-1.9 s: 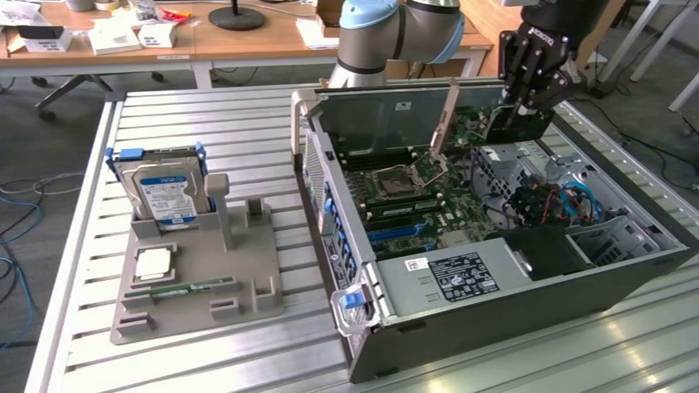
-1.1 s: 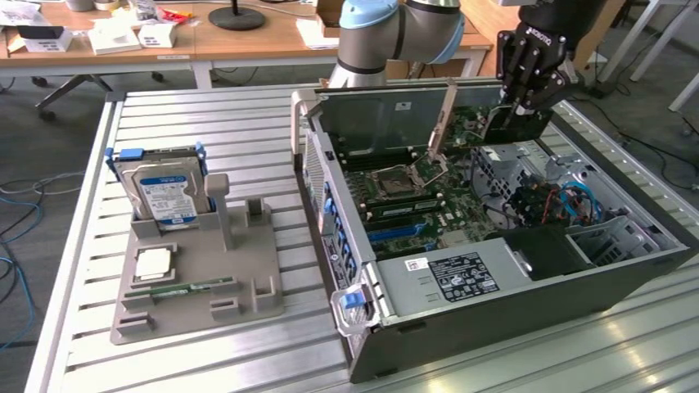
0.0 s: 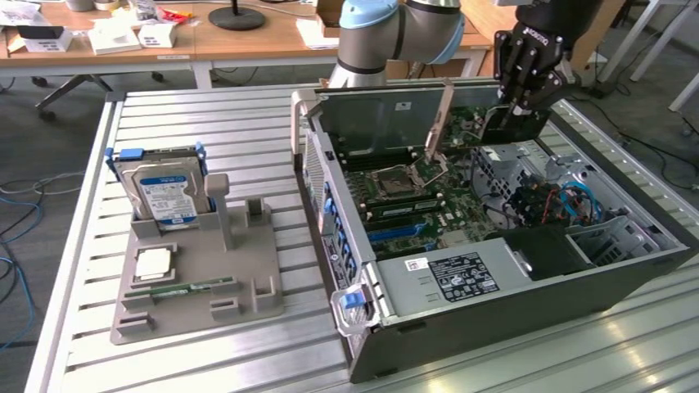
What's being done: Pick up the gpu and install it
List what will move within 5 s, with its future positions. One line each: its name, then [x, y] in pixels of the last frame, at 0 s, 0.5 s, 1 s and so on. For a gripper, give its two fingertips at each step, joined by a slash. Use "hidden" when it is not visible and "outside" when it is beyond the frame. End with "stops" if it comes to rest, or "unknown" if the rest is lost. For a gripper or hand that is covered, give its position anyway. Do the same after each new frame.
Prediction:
green graphics card with black cooler: [489, 123] [487, 124] [486, 124] [484, 125] [482, 126] [479, 128] [477, 129] stops
gripper: [502, 117]/[509, 124] [500, 117]/[507, 125] [499, 117]/[506, 125] [498, 117]/[505, 125] [494, 118]/[501, 125] [491, 119]/[497, 127] [490, 122]/[496, 129] stops

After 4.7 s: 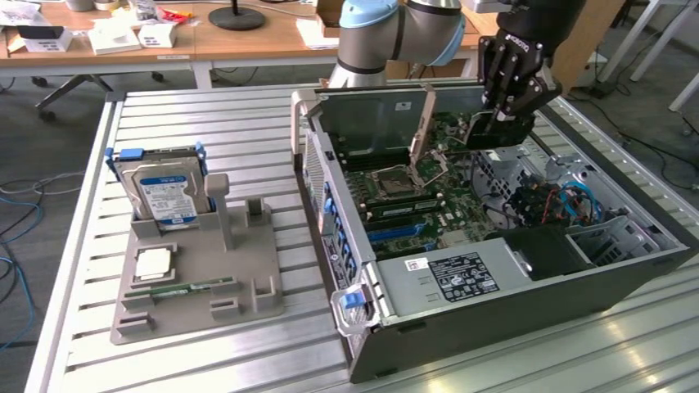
green graphics card with black cooler: [474, 131] [474, 131] [473, 131] [472, 131] [470, 132] [467, 132] [465, 135] [463, 139] [461, 143] stops
gripper: [487, 122]/[493, 130] [486, 122]/[492, 130] [486, 122]/[492, 130] [486, 122]/[492, 130] [480, 123]/[486, 130] [480, 123]/[486, 131] [478, 125]/[484, 133] [476, 129]/[482, 137] [474, 134]/[480, 142] stops

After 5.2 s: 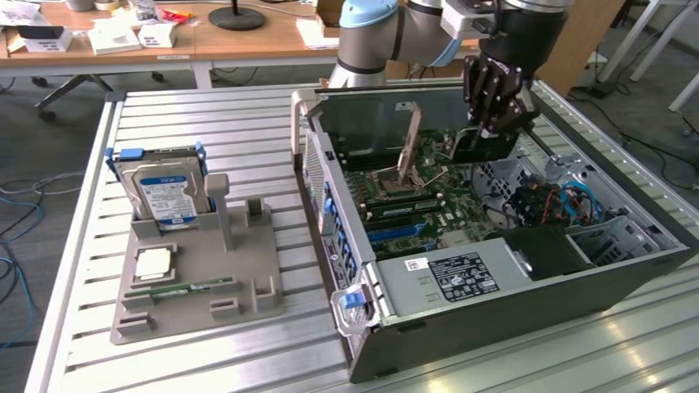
green graphics card with black cooler: [460, 147] [458, 150] [457, 152] [457, 152] [455, 152] [454, 153] [452, 157] [450, 160] [449, 163] stops
gripper: [473, 138]/[478, 146] [471, 142]/[477, 149] [470, 143]/[476, 151] [470, 143]/[475, 151] [469, 142]/[474, 150] [467, 144]/[473, 152] [465, 149]/[470, 157] [462, 154]/[468, 162] stops

